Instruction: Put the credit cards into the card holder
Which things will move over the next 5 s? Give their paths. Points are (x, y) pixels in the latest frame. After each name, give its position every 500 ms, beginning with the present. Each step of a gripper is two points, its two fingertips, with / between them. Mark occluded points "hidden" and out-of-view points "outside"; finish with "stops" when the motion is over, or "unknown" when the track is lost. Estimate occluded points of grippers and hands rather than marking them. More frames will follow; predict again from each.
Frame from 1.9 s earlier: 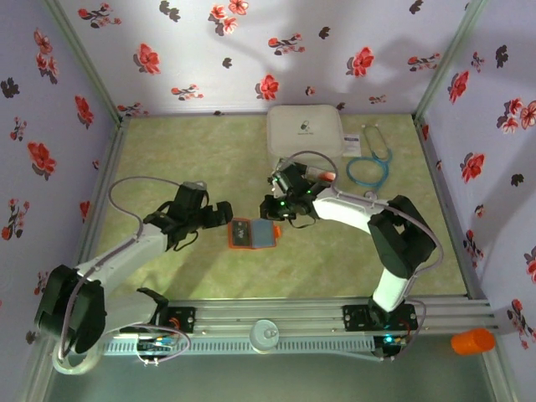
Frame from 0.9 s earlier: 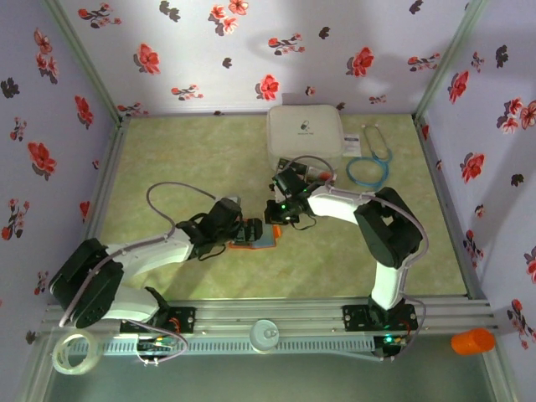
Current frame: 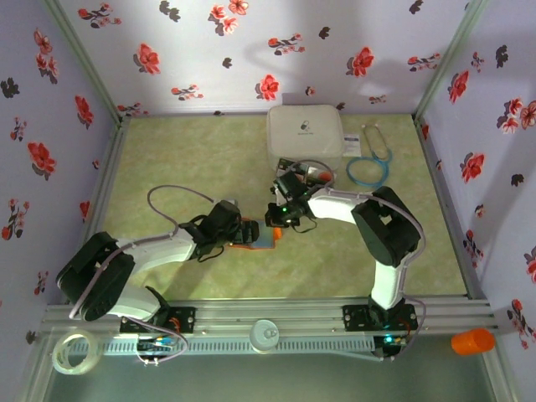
robot's left gripper: (227, 231)/(254, 229) (225, 231)/(252, 230) (231, 219)/(259, 219) (232, 227)/(259, 229) (231, 230)/(258, 232) (229, 231)/(256, 232) (232, 230)/(250, 231) (233, 230)/(250, 231) (233, 230)/(250, 231) (232, 229)/(254, 231) (218, 221)/(245, 221)
robot's right gripper: (268, 224)/(269, 224) (268, 222)/(270, 222) (268, 222)/(270, 222) (268, 222)/(270, 222) (266, 225)/(268, 225) (260, 226)/(261, 226) (258, 223)/(260, 223) (255, 218)/(266, 220) (251, 218)/(261, 220) (248, 217)/(257, 220) (242, 216)/(252, 219)

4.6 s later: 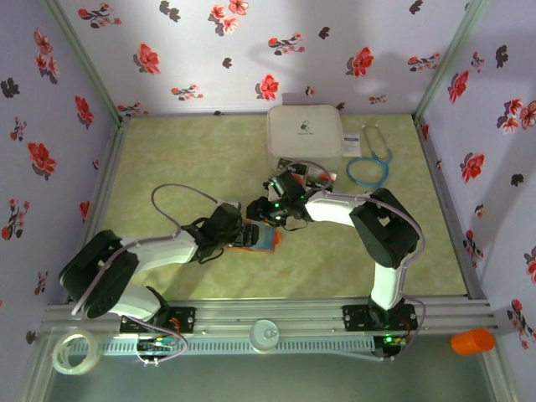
robot's left gripper: (228, 230)/(254, 231) (214, 221)/(240, 220) (198, 224)/(224, 218) (199, 226)/(225, 221) (202, 229)/(228, 224) (210, 230)/(236, 226) stops
robot's right gripper: (248, 217)/(257, 220) (237, 214)/(248, 218) (226, 219)/(237, 223) (226, 219)/(237, 223) (233, 214)/(243, 218) (246, 199)/(257, 204) (294, 200)/(308, 197) (314, 202)/(325, 197) (314, 204)/(322, 199) (316, 203)/(320, 201) (312, 205)/(312, 204)

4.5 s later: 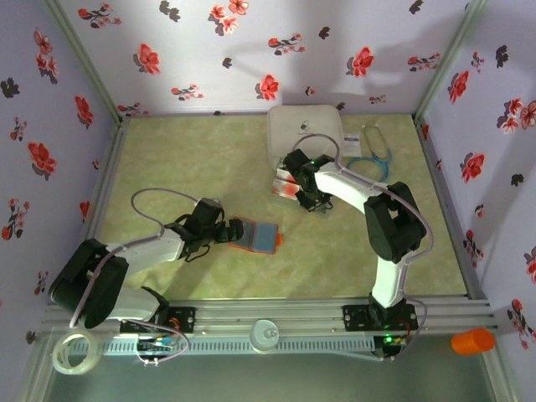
black credit card: (314, 205) (305, 203) (295, 201) (279, 211) (272, 216) (279, 214) (293, 214) (296, 215) (296, 216) (284, 219) (273, 222)
robot's left gripper: (212, 231)/(238, 228) (212, 231)/(238, 227) (211, 231)/(238, 228) (212, 234)/(237, 231) (213, 240)/(239, 238) (223, 211)/(251, 210) (239, 205)/(266, 207) (243, 209)/(270, 211) (242, 218)/(269, 220) (234, 209)/(262, 209) (213, 228)/(241, 227)
robot's right gripper: (316, 203)/(320, 201) (312, 205)/(312, 204) (302, 200)/(303, 199) (285, 213)/(286, 213) (277, 222)/(277, 222) (280, 216)/(281, 216) (303, 218)/(303, 218) (304, 219)/(304, 219) (304, 219)/(304, 219) (296, 217)/(296, 217) (277, 224)/(277, 225)

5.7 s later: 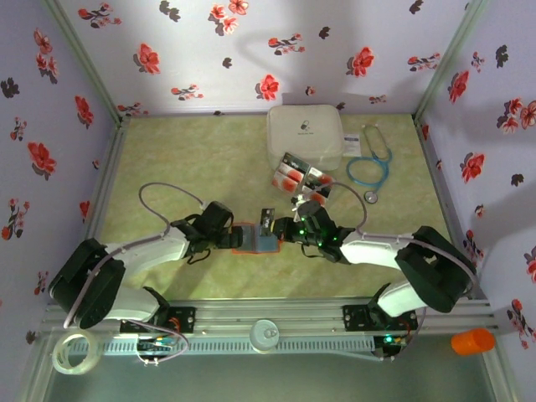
black credit card: (266, 222) (264, 223) (260, 225) (258, 227) (256, 229) (256, 232) (257, 236) stops
robot's right gripper: (273, 226)/(273, 226) (270, 227)/(270, 227) (267, 229)/(267, 229) (265, 231)/(265, 231) (263, 233)/(263, 233) (267, 239)/(267, 240) (267, 241)/(267, 241) (265, 242)/(266, 243) (264, 243)/(265, 243) (262, 244)/(263, 244) (267, 243)/(267, 243)

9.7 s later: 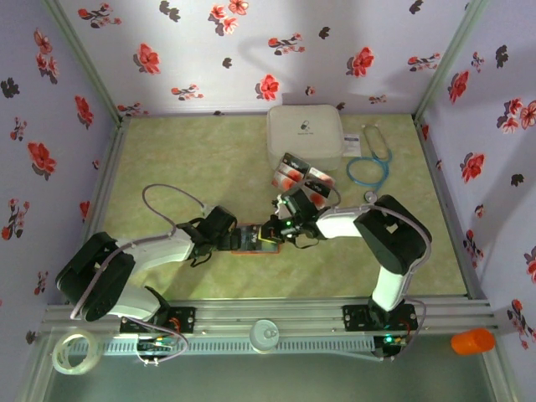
black credit card: (254, 238) (255, 238) (251, 238) (247, 237) (246, 237) stops
robot's left gripper: (205, 237)/(234, 237) (206, 237)/(234, 236) (206, 236)/(235, 236) (206, 236)/(235, 235) (204, 239)/(233, 238) (204, 239)/(232, 237) (204, 239)/(232, 237) (200, 237)/(229, 235) (217, 224)/(246, 222) (232, 231)/(260, 231) (230, 235)/(258, 236)
robot's right gripper: (260, 237)/(261, 237) (264, 232)/(270, 233) (259, 238)/(261, 238) (251, 236)/(253, 236) (255, 231)/(256, 231) (256, 234)/(257, 234) (251, 236)/(252, 236) (253, 232)/(257, 232) (272, 219)/(275, 219) (273, 224)/(273, 224) (271, 227)/(272, 227)

